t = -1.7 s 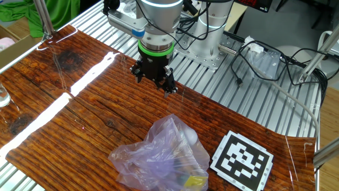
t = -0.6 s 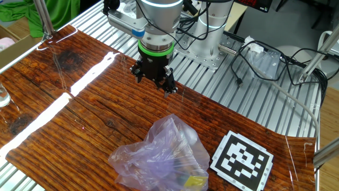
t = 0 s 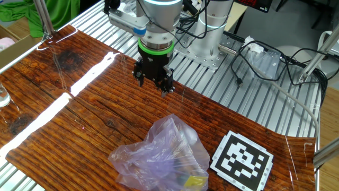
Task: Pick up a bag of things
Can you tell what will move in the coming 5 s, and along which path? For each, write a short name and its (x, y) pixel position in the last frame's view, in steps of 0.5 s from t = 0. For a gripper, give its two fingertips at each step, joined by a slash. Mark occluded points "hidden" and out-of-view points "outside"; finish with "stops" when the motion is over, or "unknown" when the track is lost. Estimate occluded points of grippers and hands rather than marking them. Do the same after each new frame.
black two-finger gripper: (141, 86)/(163, 98) (146, 89)/(157, 95) (149, 92)/(152, 93) (149, 92)/(152, 93) (149, 92)/(152, 93) (149, 92)/(152, 93) (149, 92)/(152, 93) (149, 92)/(152, 93) (150, 93)/(152, 94) stops

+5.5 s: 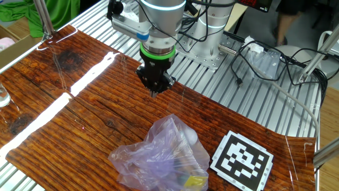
black two-finger gripper: (151, 97)/(154, 98) (150, 99)/(152, 100) (149, 103)/(151, 104) (149, 109)/(151, 110) (150, 115)/(152, 116) (149, 122)/(151, 123) (147, 128)/(149, 129) (147, 131)/(150, 132) (149, 131)/(152, 133) (146, 129)/(159, 136) (141, 125)/(168, 139)

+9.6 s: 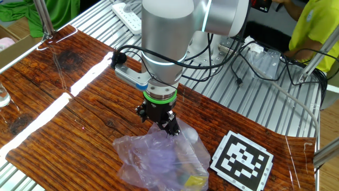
purple plastic bag of items: (166, 158) (166, 158) (166, 157) (165, 157) (165, 158) (166, 158) (166, 159) (167, 160) (169, 161) (171, 161) (173, 160)
black two-finger gripper: (142, 122)/(167, 137) (145, 123)/(167, 137) (149, 128)/(162, 136) (154, 132)/(158, 134) (155, 133)/(158, 134) (156, 133)/(159, 135) (157, 134)/(159, 135) (157, 134)/(159, 136) (157, 134)/(160, 136) (158, 132)/(160, 134) (158, 129)/(161, 131)

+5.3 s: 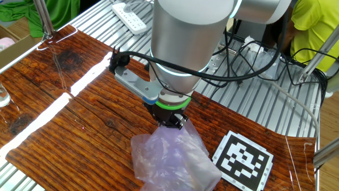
purple plastic bag of items: (174, 160) (177, 158) (180, 157) (183, 156) (184, 154) (182, 152) (181, 151) (179, 149) (177, 149) (174, 149) (169, 147)
black two-finger gripper: (158, 126)/(161, 128) (160, 120)/(163, 122) (162, 117)/(164, 119) (162, 113)/(164, 115) (161, 109)/(164, 110) (161, 107)/(163, 108) (159, 105)/(162, 107) (158, 103)/(160, 105) (157, 106)/(159, 108) (159, 114)/(161, 115) (163, 120)/(166, 121)

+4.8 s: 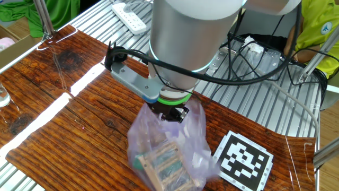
black two-finger gripper: (161, 119)/(164, 121) (166, 120)/(168, 121) (164, 118)/(177, 127) (159, 118)/(181, 135) (157, 118)/(184, 140) (162, 117)/(188, 138) (168, 114)/(193, 135) (171, 112)/(195, 133) (172, 111)/(196, 131) (174, 109)/(197, 129) (176, 110)/(194, 126)

